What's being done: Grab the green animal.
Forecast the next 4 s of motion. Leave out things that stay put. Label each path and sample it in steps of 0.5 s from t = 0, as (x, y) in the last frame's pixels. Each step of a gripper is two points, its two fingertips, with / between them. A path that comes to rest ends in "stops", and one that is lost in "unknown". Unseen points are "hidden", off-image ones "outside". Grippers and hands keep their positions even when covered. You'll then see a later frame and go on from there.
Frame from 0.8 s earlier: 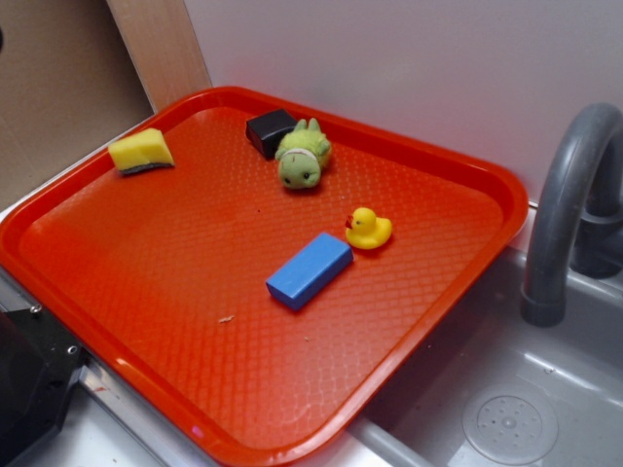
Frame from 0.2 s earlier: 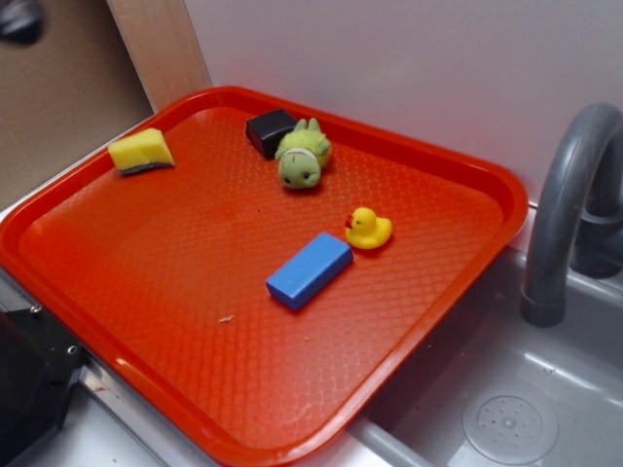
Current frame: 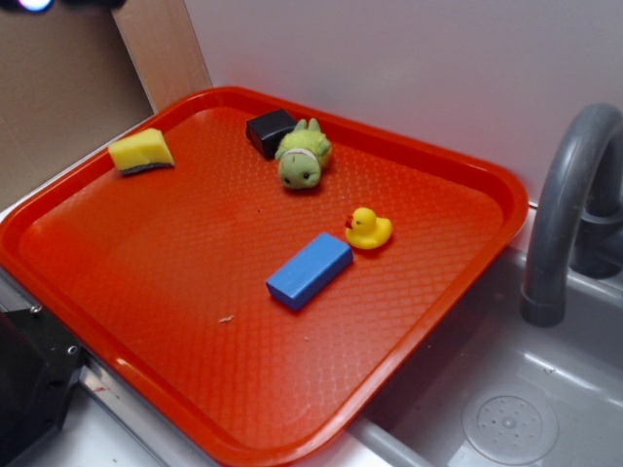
green plush animal: (304, 156) (304, 156) (304, 156) (304, 156) (308, 133) (309, 134) (301, 127) (281, 109) (260, 91)
black robot gripper: (34, 8)/(92, 5) (138, 11)/(197, 2) (215, 74)/(267, 76) (248, 142)/(296, 156) (252, 149)/(299, 160) (269, 146)/(315, 157) (271, 137)/(314, 146) (251, 117)/(287, 125) (231, 97)/(259, 103)

